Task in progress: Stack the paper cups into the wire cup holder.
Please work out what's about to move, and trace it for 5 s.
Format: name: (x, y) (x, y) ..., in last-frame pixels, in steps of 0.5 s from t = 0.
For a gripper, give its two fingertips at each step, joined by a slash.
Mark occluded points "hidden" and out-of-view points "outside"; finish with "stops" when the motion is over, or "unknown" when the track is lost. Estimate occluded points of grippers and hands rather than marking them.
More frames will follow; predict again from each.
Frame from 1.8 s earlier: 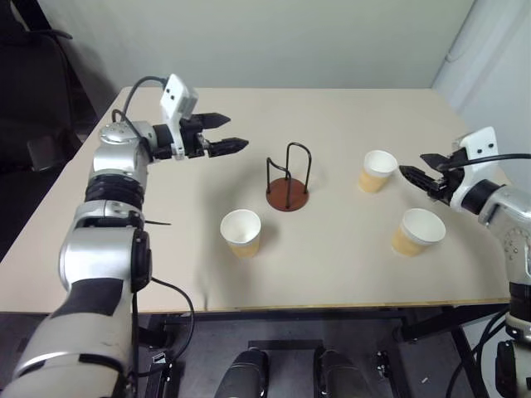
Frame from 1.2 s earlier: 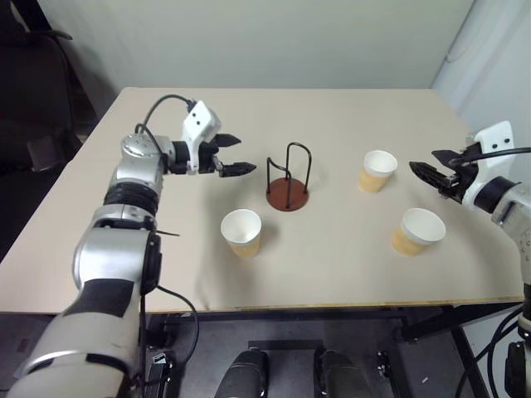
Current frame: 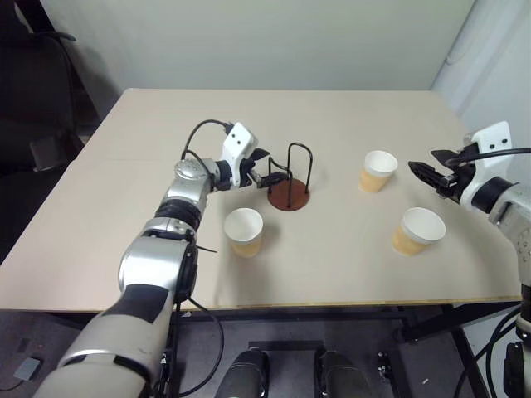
wire cup holder with wooden base: (289, 181) (296, 185) (305, 190) (324, 205) (315, 208) stops
left gripper: (288, 175)/(270, 153) (293, 173)/(282, 161) (296, 174)/(294, 171) (317, 187)/(314, 183) (310, 188)/(308, 184) (319, 208)/(311, 182) (298, 198)/(292, 168) (277, 187)/(274, 155) (267, 180)/(267, 145) (278, 169)/(278, 133) (287, 154)/(285, 121)
right gripper: (407, 163)/(430, 153) (408, 164)/(431, 154) (410, 166)/(433, 156) (410, 167)/(432, 158) (410, 166)/(433, 156) (410, 166)/(433, 156) (408, 165)/(431, 155) (407, 164)/(429, 153) (413, 164)/(431, 147) (408, 180)/(421, 159) (379, 182)/(388, 162)

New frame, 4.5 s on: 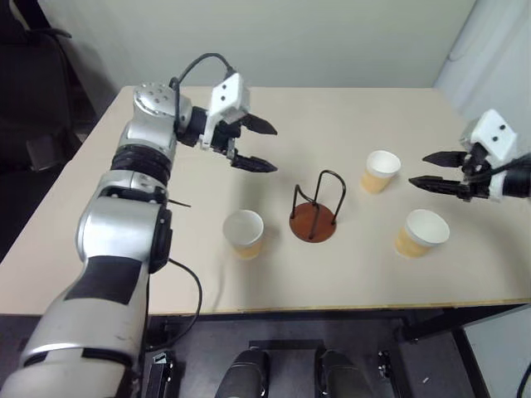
yellow and white paper cup: (377, 171) (377, 171) (377, 171) (368, 164) (357, 155) (346, 146) (327, 163) (324, 173) (310, 205) stops
left gripper: (278, 169)/(278, 133) (287, 154)/(285, 121) (285, 159)/(283, 125) (279, 171)/(280, 137) (274, 182)/(276, 149) (269, 193)/(272, 161) (273, 191)/(276, 158) (270, 190)/(273, 158) (272, 191)/(276, 158) (238, 207)/(249, 174) (241, 211)/(252, 180)
right gripper: (408, 180)/(421, 159) (379, 182)/(388, 162) (373, 192)/(380, 172) (365, 184)/(373, 167) (354, 172)/(362, 158) (343, 160)/(351, 148) (324, 177)/(332, 166) (322, 189)/(331, 176) (319, 201)/(321, 171) (362, 169)/(370, 138) (371, 174)/(380, 145)

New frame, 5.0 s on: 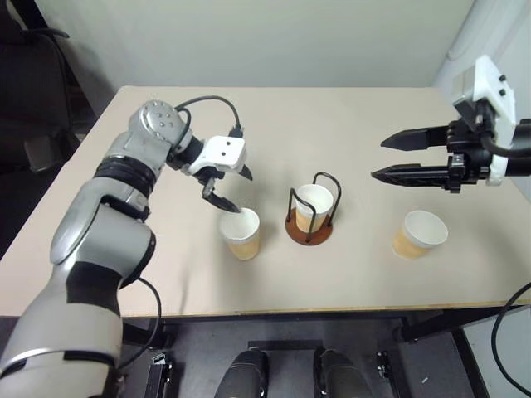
yellow and white paper cup: (241, 232) (241, 232) (241, 232) (244, 225) (247, 212) (266, 194) (288, 179) (309, 163) (317, 177) (318, 187) (319, 206)
yellow and white paper cup: (418, 231) (418, 231) (418, 231) (418, 231) (418, 231) (421, 233) (425, 236) (428, 239) stops
left gripper: (241, 211)/(252, 180) (244, 212)/(255, 181) (246, 225)/(261, 195) (252, 220)/(262, 199) (261, 203)/(261, 194) (279, 185)/(280, 176) (301, 169)/(302, 159) (324, 153)/(324, 143) (332, 168)/(334, 158) (330, 178)/(334, 164) (321, 195)/(339, 165)
right gripper: (371, 174)/(380, 145) (379, 175)/(388, 145) (381, 176)/(390, 147) (379, 188)/(385, 156) (374, 206)/(375, 172) (381, 195)/(380, 159) (391, 183)/(390, 146) (402, 171)/(399, 133) (407, 169)/(405, 131) (407, 172)/(405, 134) (405, 178)/(402, 141)

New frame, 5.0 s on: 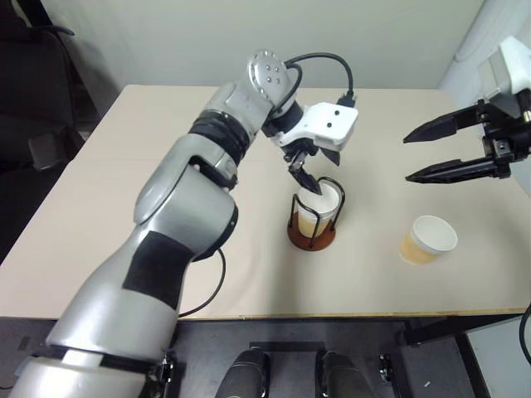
yellow and white paper cup: (428, 239) (428, 239) (428, 239) (428, 239) (426, 236) (435, 224) (397, 135) (336, 163) (328, 174) (327, 184) (325, 193)
left gripper: (321, 195)/(339, 165) (354, 158)/(362, 116) (338, 155)/(344, 119) (328, 163)/(340, 127) (316, 162)/(325, 127) (280, 166)/(282, 136) (266, 185)/(271, 154) (265, 192)/(270, 162) (266, 193)/(273, 162) (270, 181)/(276, 151) (277, 161)/(279, 133)
right gripper: (405, 178)/(402, 141) (417, 197)/(417, 164) (417, 245)/(418, 213) (438, 264)/(437, 235) (419, 254)/(422, 237) (436, 240)/(441, 230) (393, 158)/(403, 145) (334, 182)/(343, 170) (328, 193)/(336, 180) (341, 189)/(351, 175) (361, 175)/(374, 158)

